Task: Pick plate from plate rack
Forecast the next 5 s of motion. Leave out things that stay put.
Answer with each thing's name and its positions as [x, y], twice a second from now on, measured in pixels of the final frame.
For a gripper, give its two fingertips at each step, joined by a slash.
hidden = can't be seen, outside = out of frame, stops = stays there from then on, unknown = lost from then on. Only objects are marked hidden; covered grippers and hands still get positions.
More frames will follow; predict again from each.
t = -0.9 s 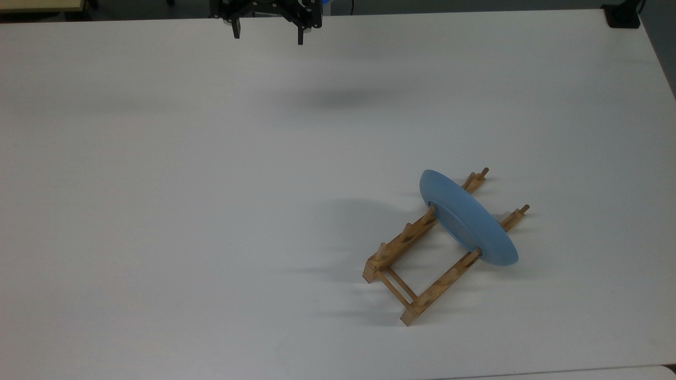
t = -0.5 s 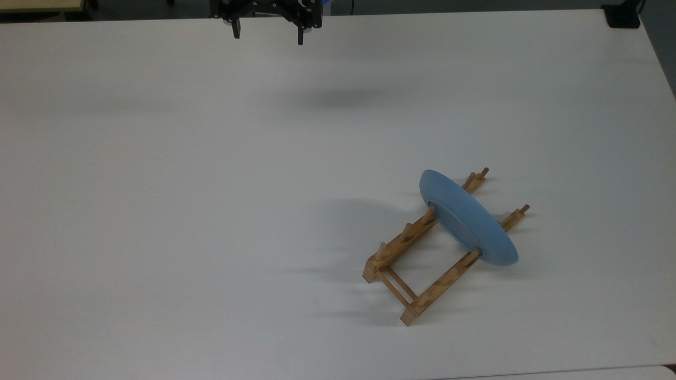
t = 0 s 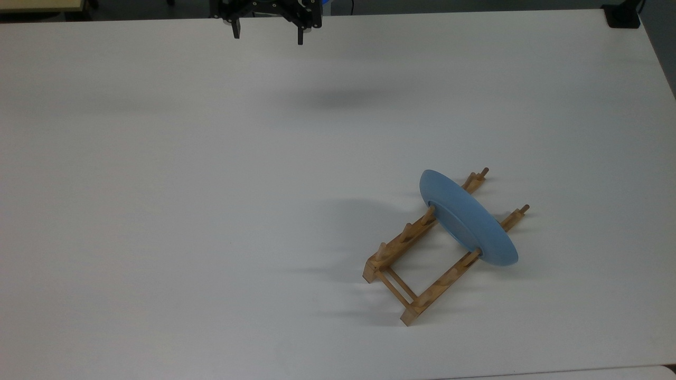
blue plate: [468, 217] [468, 217] [468, 217] [468, 217] [468, 217] [468, 217] [468, 217] [467, 217] [469, 216] [476, 209] [465, 191]
gripper: [240, 35]/[297, 42] [249, 45]/[307, 51] [315, 72]/[375, 73] [375, 111]/[431, 120] [401, 144]/[443, 155] [412, 169]/[449, 180] [419, 174]/[451, 183] [429, 179]/[438, 182] [427, 181]/[432, 182] [428, 176]/[432, 177] [412, 150]/[416, 151]

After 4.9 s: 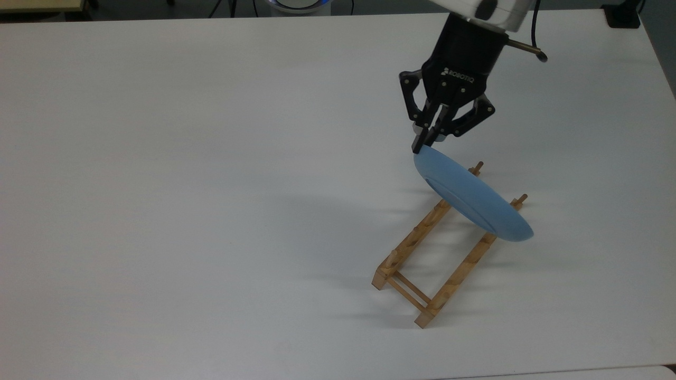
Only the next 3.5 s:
blue plate: [472, 194] [439, 181] [387, 127] [346, 89] [321, 85] [312, 95] stops
gripper: [417, 152]/[421, 154] [381, 145]/[386, 146] [328, 118]/[332, 118] [295, 103]/[298, 100] [287, 119]/[289, 116] [278, 128]/[282, 124] [257, 133]/[292, 112] [240, 66]/[296, 68]

